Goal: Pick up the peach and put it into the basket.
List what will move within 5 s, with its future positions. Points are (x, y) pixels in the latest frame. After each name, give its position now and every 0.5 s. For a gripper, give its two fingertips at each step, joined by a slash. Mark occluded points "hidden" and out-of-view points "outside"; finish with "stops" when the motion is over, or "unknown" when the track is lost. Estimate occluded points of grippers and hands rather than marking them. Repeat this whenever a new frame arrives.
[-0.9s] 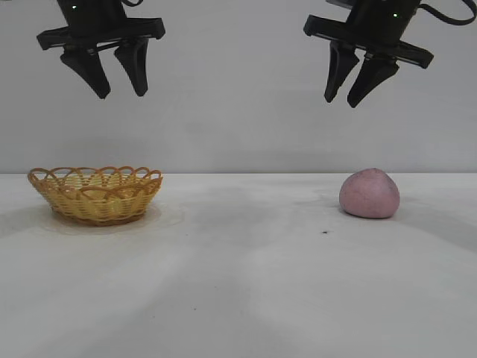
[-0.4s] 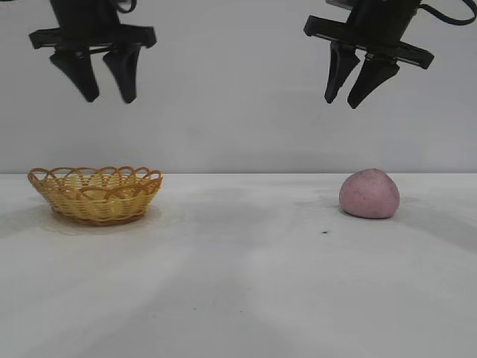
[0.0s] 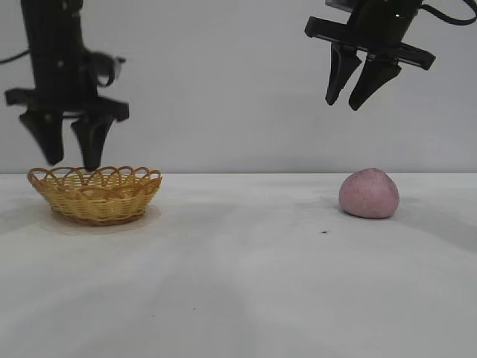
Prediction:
yellow woven basket: (95, 195) (138, 190) (222, 206) (217, 206) stops
pink peach: (369, 194) (369, 194) (369, 194) (369, 194) (369, 194) (369, 194) (369, 194) (344, 183) (288, 160) (232, 136) (222, 197)
left gripper: (53, 166)/(91, 172) (77, 181)/(89, 177) (141, 215)/(148, 196) (85, 164)/(140, 140) outside outside outside outside outside outside outside
right gripper: (329, 105)/(354, 110) (329, 106)/(355, 111) (330, 106)/(355, 111) (329, 105)/(354, 111) (326, 105)/(351, 110) (327, 105)/(352, 110) (327, 106)/(352, 111) (309, 109)/(332, 112) (267, 112)/(287, 111) (224, 114)/(241, 110) (213, 159)/(244, 165)

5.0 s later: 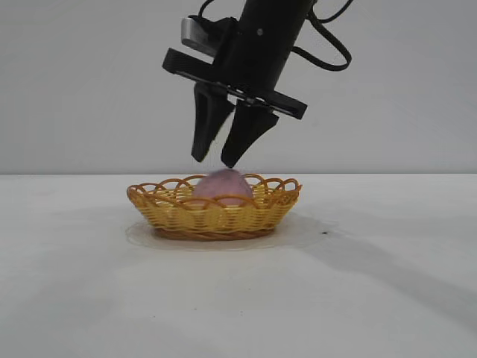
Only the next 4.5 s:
right gripper: (198, 161)/(229, 167) (380, 135)/(422, 138) (435, 104)/(476, 107) outside outside outside outside outside outside outside

